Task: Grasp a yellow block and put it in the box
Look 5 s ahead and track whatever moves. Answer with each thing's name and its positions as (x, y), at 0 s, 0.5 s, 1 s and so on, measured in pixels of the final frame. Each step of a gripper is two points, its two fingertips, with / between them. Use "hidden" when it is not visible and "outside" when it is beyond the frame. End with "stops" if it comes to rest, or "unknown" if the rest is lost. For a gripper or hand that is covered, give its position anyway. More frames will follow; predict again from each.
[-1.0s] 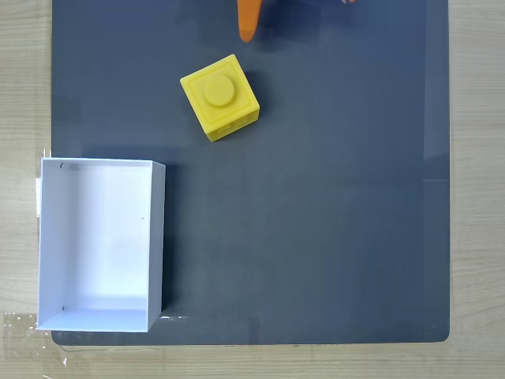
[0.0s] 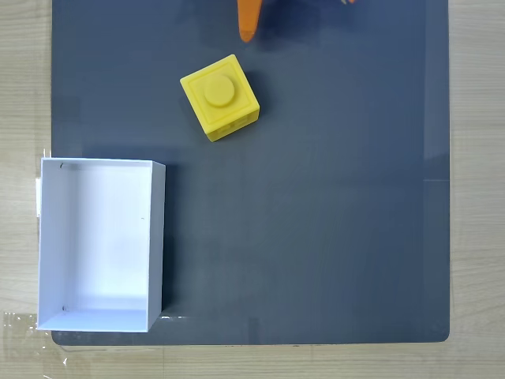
yellow block: (220, 98) (220, 98) (220, 98) (220, 98) (220, 98) (220, 98) (246, 134) (230, 178) (87, 239) (88, 247) (92, 252)
gripper: (247, 42)/(247, 44) (268, 70)/(269, 71) (252, 70)/(256, 77) (195, 21)/(238, 98) (198, 39)/(239, 109) (212, 75)/(252, 134) (218, 82)/(240, 113) (263, 160)/(289, 194) (105, 224)/(77, 263) (110, 240)/(86, 276) (115, 239)/(89, 285)

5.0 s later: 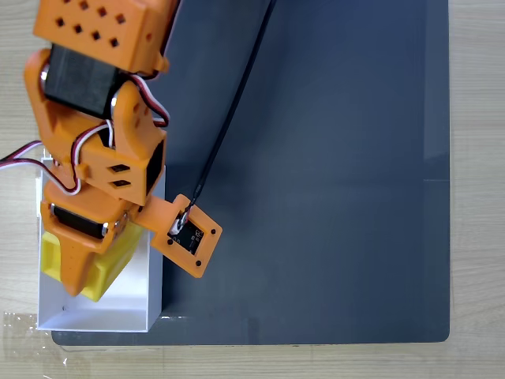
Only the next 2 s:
yellow block: (92, 252) (105, 269) stops
gripper: (115, 239)/(89, 285) (130, 240)/(98, 312) (189, 154)/(187, 159) (234, 51)/(234, 53) (237, 43)/(237, 45)

